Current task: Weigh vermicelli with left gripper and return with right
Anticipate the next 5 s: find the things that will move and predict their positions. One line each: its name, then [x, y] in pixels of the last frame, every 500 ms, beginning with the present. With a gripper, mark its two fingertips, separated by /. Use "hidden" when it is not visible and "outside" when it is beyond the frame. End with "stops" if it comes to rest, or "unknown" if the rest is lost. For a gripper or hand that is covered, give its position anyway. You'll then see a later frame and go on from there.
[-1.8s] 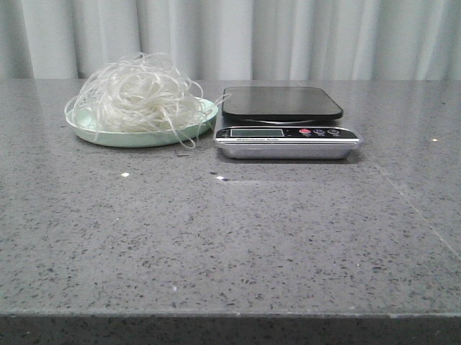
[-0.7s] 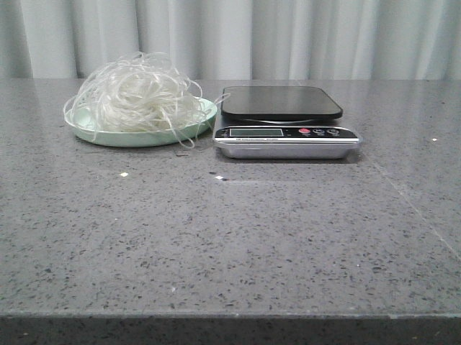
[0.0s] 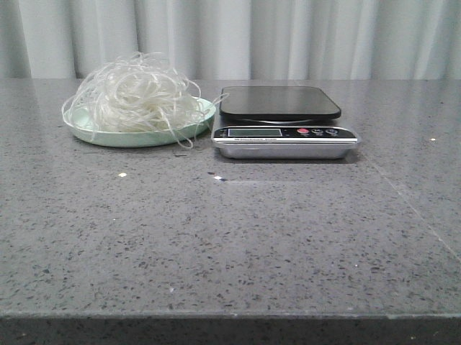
white vermicelli bundle: [140, 98] [140, 98] [140, 98] [143, 100] [193, 47] [260, 52] [284, 76] stops
left gripper: outside outside [74, 58]/[138, 53] [102, 83]/[150, 80] outside [259, 66]/[292, 65] outside outside outside outside outside

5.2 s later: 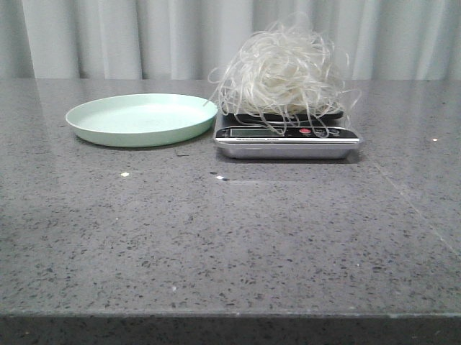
white vermicelli bundle: [283, 75] [283, 75] [283, 75] [283, 75] [247, 82] [201, 92] [155, 101] [145, 101] stops
right gripper: outside outside outside [248, 9]/[299, 11] [214, 28]/[262, 30] [171, 52]/[215, 53] [129, 77]/[169, 76] outside outside outside outside

